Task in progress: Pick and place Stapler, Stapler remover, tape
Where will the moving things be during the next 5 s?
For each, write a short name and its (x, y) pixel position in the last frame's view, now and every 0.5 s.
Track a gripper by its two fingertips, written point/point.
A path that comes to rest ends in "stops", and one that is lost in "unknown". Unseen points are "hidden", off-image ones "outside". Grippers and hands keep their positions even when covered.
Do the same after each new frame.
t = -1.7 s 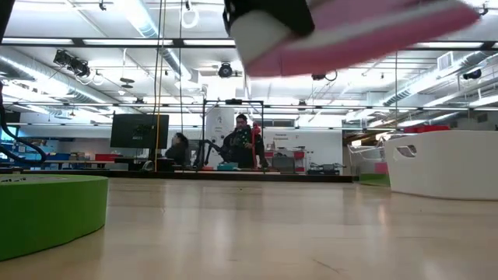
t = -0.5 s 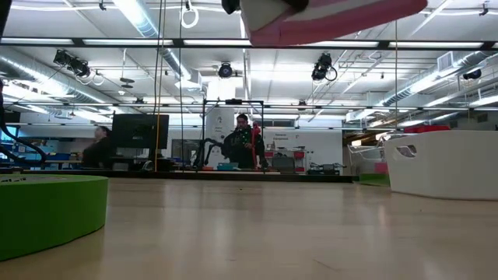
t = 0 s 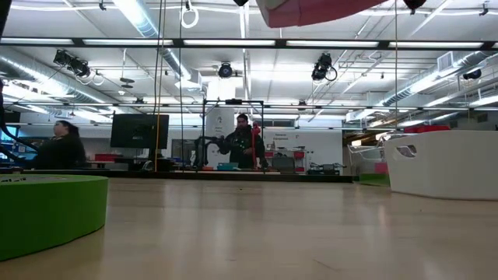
pink and white stapler: (327, 2) (332, 5) (366, 16) (444, 40) (492, 35) hidden hidden hidden hidden hidden hidden
robot's left gripper: (312, 2)/outside outside outside (307, 7)/outside (306, 8)/outside (306, 9)/outside (306, 9)/outside (303, 12)/outside (300, 15)/outside stops
robot's right gripper: outside outside outside (457, 9)/(447, 22) outside outside outside outside outside outside outside

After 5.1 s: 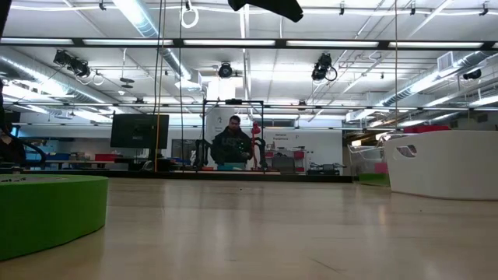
green tape roll: (44, 215) (44, 215) (44, 215) (44, 215) (44, 215) (44, 215) (44, 215) (44, 215) (44, 215) (44, 215) (55, 208)
robot's left gripper: (300, 15)/outside (300, 15)/outside (298, 17)/outside (298, 19)/outside (297, 20)/outside (295, 22)/outside (273, 41)/(278, 23) (143, 65)/(120, 51) (78, 90)/(48, 87) (28, 150)/outside (34, 161)/outside

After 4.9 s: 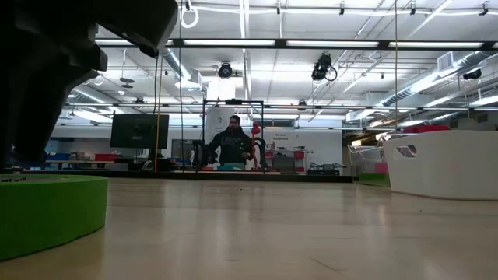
green tape roll: (44, 215) (101, 179) (158, 144) (226, 90) (279, 30) (288, 23) (305, 40) (336, 68) (387, 95) (402, 111) (404, 127)
robot's left gripper: (29, 157)/outside (29, 213)/outside (76, 218)/(63, 228) (221, 82)/(224, 86) (257, 17)/(264, 21) (264, 14)/(272, 18) (264, 14)/(274, 19) (265, 24)/(280, 27) (265, 35)/(280, 34) (265, 44)/(279, 38) (261, 34)/(275, 24)
robot's right gripper: outside outside outside outside (343, 5)/(343, 24) outside/(315, 31) (294, 29)/(297, 38) (341, 71)/(345, 75) (390, 100)/(396, 99) (407, 115)/(412, 110) (409, 128)/(412, 122)

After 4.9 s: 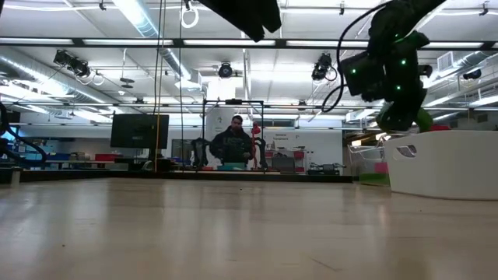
green tape roll: (405, 124) (403, 136) (401, 145) (398, 151) hidden hidden hidden hidden hidden hidden hidden
robot's left gripper: (261, 37)/(276, 28) (260, 31)/(275, 21) (261, 32)/(275, 21) (262, 33)/(277, 23) (266, 35)/(279, 28) (282, 37)/(291, 40) (333, 30)/(352, 18) outside outside outside (259, 32)/(267, 17)
robot's right gripper: (409, 125)/(412, 119) (407, 136)/(410, 131) (406, 147)/(414, 134) (408, 144)/(415, 131) (386, 131)/(395, 129) outside/(297, 6) outside outside outside (429, 115)/(402, 124) (426, 37)/(401, 58)

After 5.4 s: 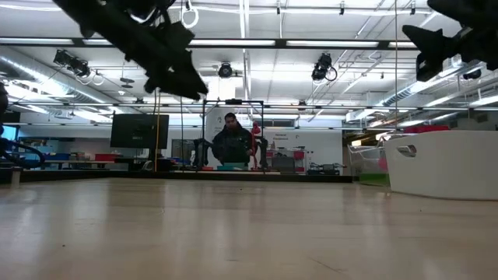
robot's left gripper: (204, 96)/(211, 90) (171, 69)/(178, 61) (149, 95)/(155, 88) (140, 109)/(146, 102) (139, 83)/(142, 73) (128, 64)/(114, 50) (122, 58)/(105, 43) stops
robot's right gripper: (426, 9)/(401, 33) (417, 18)/(396, 41) (385, 69)/(382, 77) (419, 61)/(397, 75) stops

